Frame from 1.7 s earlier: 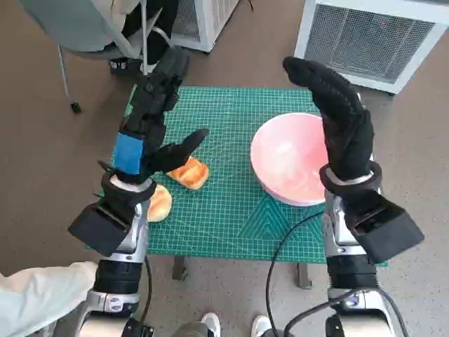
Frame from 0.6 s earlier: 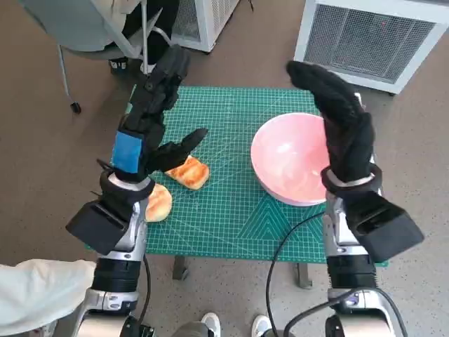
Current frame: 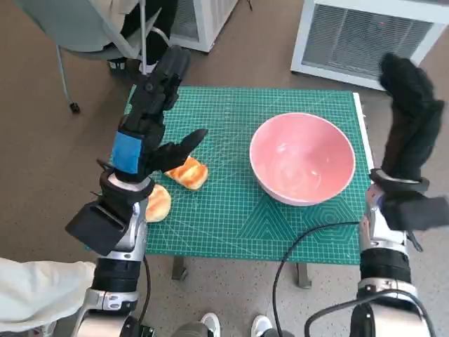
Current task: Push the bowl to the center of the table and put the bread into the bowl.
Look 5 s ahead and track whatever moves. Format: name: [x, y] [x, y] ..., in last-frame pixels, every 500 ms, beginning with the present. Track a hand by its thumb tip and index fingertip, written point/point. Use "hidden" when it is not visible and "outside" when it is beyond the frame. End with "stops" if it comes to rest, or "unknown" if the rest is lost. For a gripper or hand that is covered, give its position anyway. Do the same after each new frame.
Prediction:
pink bowl: [302, 159] [302, 159] [302, 159] [299, 159] [285, 159] [270, 160] [257, 161] stops
hand on the left: [206, 131]/[180, 48] [206, 131]/[181, 49] [206, 131]/[181, 49] [205, 131]/[182, 50] [201, 135]/[178, 56] [196, 140]/[173, 63] [185, 145]/[165, 69] [162, 148]/[152, 79] [146, 152]/[147, 90] [154, 164]/[169, 109] [161, 173]/[180, 125]
hand on the right: [441, 103]/[386, 59] [438, 115]/[393, 90] [424, 127]/[386, 116] [393, 136]/[361, 130] [372, 133]/[342, 129] [354, 127]/[325, 125] [344, 115]/[314, 112] [365, 89]/[323, 74] [381, 76]/[323, 47] [377, 112]/[299, 65] [371, 128]/[291, 78]

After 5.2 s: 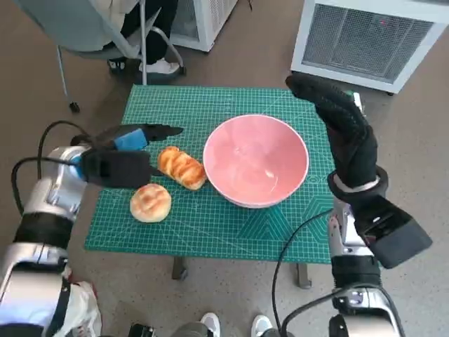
oblong striped bread: [184, 168] [184, 168] [184, 168] [184, 168] [184, 162] [183, 135] [182, 108] [194, 102] [225, 130] [246, 149] [251, 156]
hand on the left: [163, 174]/[182, 130] [168, 177]/[189, 133] [172, 178]/[193, 141] [176, 179]/[197, 149] [179, 175]/[201, 150] [179, 151]/[201, 120] [179, 126]/[201, 91] [191, 122]/[214, 85] [220, 147]/[247, 116] [226, 164]/[256, 132] [199, 166]/[231, 125]
hand on the right: [369, 131]/[288, 81] [369, 132]/[288, 84] [369, 134]/[289, 86] [368, 135]/[290, 88] [368, 137]/[291, 90] [368, 138]/[291, 90] stops

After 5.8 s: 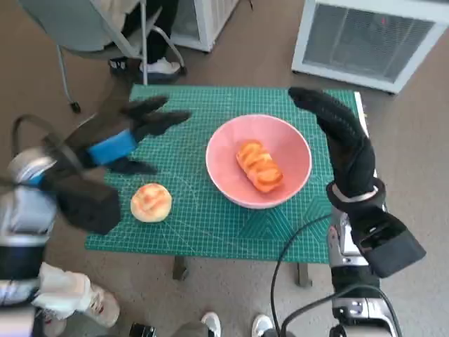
round bread bun: [151, 202] [151, 202] [151, 202] [151, 202] [151, 202] [151, 187] [154, 152] [204, 138] [236, 139] [240, 163] [241, 181]
hand on the left: [156, 170]/[189, 114] [151, 188]/[183, 137] [146, 207]/[177, 159] [145, 217]/[176, 177] [144, 217]/[175, 189] [146, 204]/[174, 176] [148, 171]/[176, 139] [196, 157]/[227, 128] [227, 156]/[261, 130] [231, 170]/[270, 139] [233, 164]/[268, 117]
hand on the right: [367, 142]/[290, 92] [365, 141]/[288, 93] [364, 139]/[286, 93] [364, 139]/[286, 93] [364, 139]/[286, 93] [363, 139]/[285, 93] [363, 138]/[285, 93] [365, 137]/[287, 93] [370, 136]/[291, 92] [377, 136]/[296, 91] [379, 134]/[300, 89]

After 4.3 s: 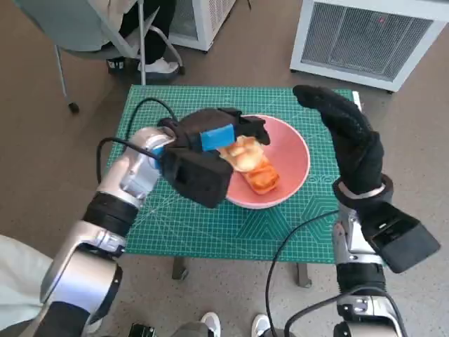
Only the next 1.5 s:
round bread bun: [241, 152] [240, 181] [242, 182] [244, 181]
hand on the left: [230, 167]/[267, 141] [232, 173]/[274, 136] [236, 149]/[260, 89] [231, 127]/[223, 46]
hand on the right: [376, 136]/[295, 91] [378, 136]/[298, 91] [380, 133]/[302, 86] [388, 122]/[310, 68]

